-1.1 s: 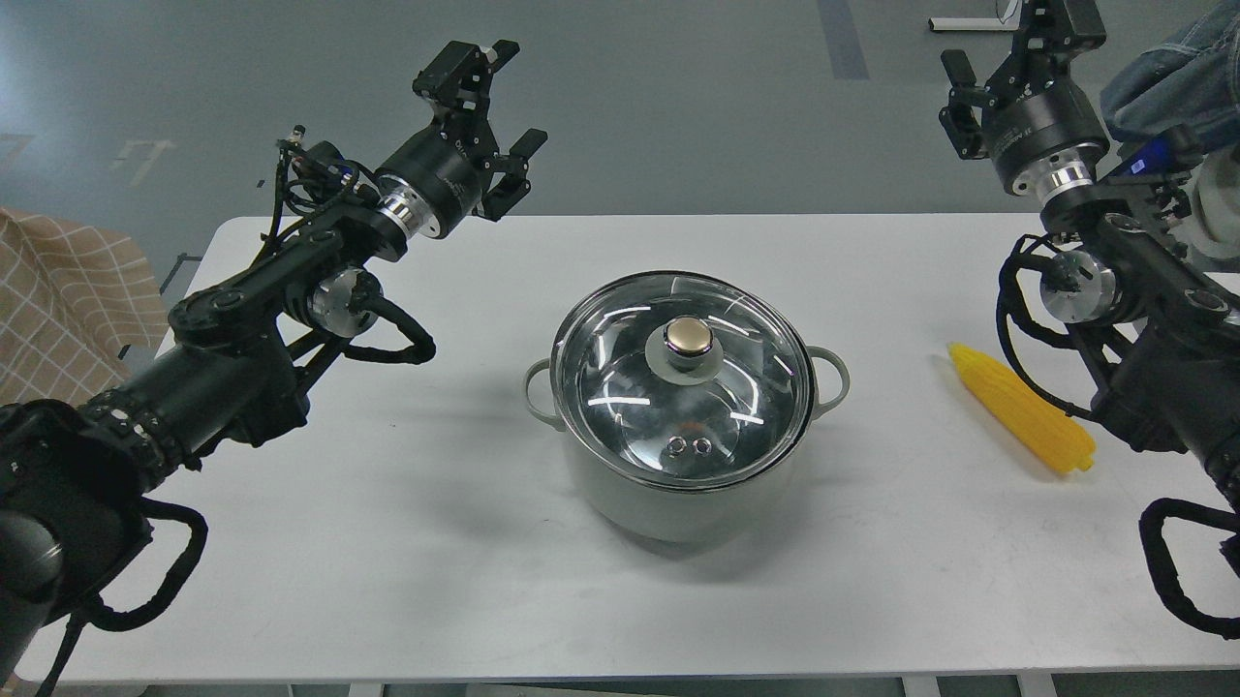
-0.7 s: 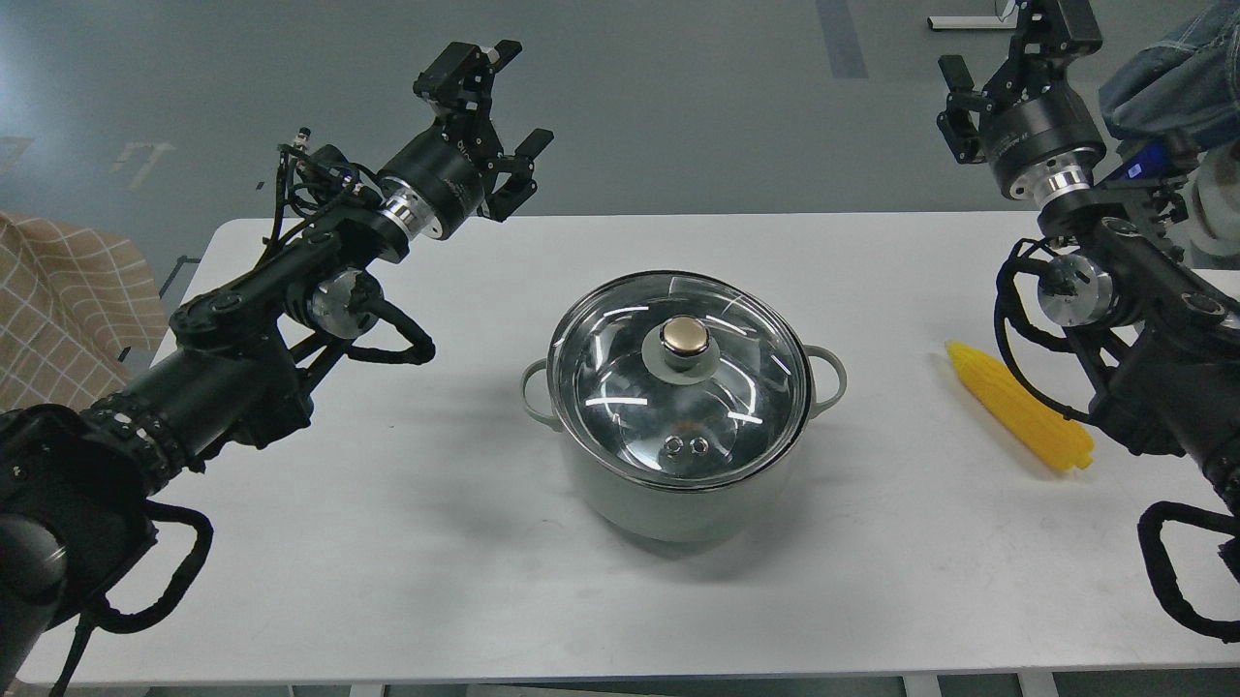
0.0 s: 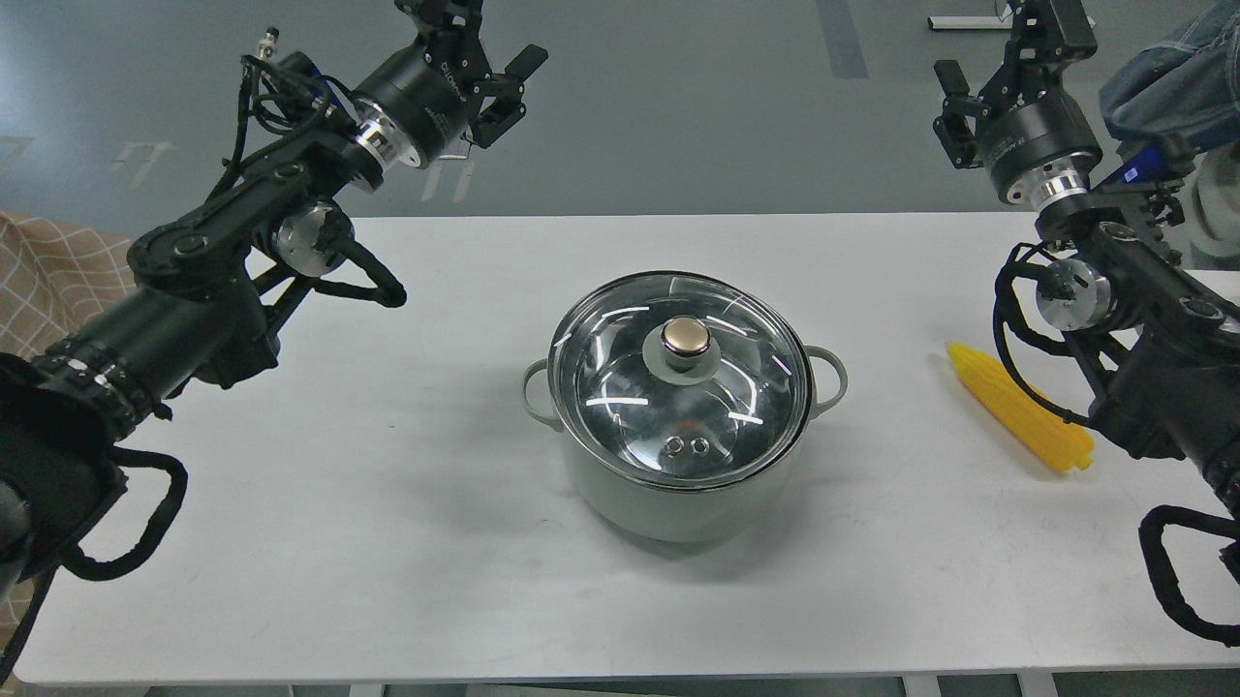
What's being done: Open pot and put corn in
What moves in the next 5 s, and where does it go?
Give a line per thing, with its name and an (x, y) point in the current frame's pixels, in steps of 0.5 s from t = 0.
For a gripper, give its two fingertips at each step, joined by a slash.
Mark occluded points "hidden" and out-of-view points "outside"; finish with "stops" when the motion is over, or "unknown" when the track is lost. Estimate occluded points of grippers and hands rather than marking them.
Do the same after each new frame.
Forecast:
glass pot lid: (680, 379) (680, 379) (680, 379) (680, 379) (680, 379) (681, 364) (644, 287) (429, 254) (308, 348) (306, 397) (319, 413)
robot's left gripper: outside/(537, 42) outside (708, 270)/(669, 192) (692, 365)/(666, 293) (709, 379)/(683, 310) (710, 344)/(710, 344) (689, 219)/(689, 219) (433, 192)/(433, 192) (299, 314)/(299, 314) (318, 360)/(310, 356) (333, 383)/(287, 358)
robot's right gripper: outside/(946, 59) outside/(955, 73) (1025, 8)/(962, 86) (1024, 11)/(962, 89) (1022, 12)/(960, 90) (1013, 19)/(951, 96) (1013, 19)/(951, 96) (1021, 20)/(959, 96) (1014, 34)/(954, 110) stops

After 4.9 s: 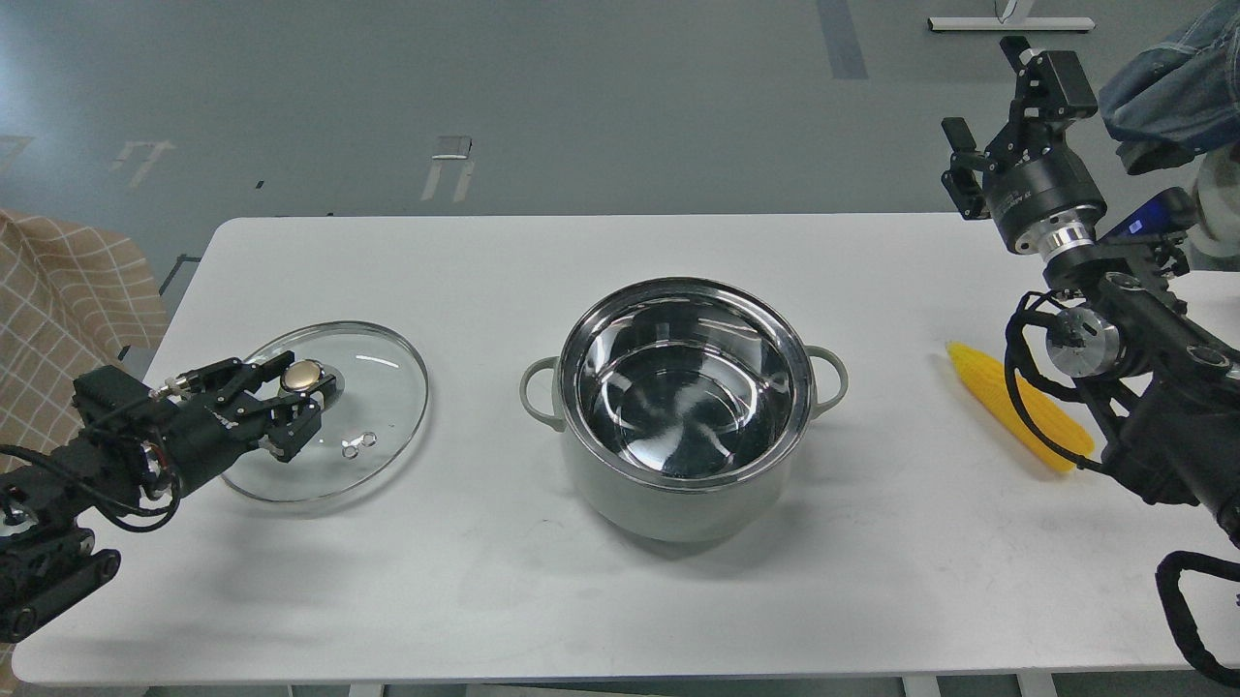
yellow corn cob: (1021, 409) (1021, 409) (1021, 409) (1021, 409) (1021, 409) (1021, 389) (1005, 293) (816, 196) (701, 327) (687, 361) (694, 401)
robot's left gripper: (337, 382)/(291, 357) (318, 267)/(265, 251) outside/(328, 16) outside/(432, 21) outside/(440, 23) outside/(438, 22) outside/(441, 23) outside/(441, 17) outside/(454, 18) stops
robot's right gripper: (1013, 41)/(953, 116) (1025, 38)/(964, 113) (968, 84)/(987, 140) (1019, 311)/(1088, 298) (1032, 398)/(1097, 373) (1019, 419)/(1019, 419) (989, 324)/(989, 324) (805, 197)/(805, 197) (687, 361)/(688, 358) (684, 406)/(711, 358) (675, 388)/(710, 329)

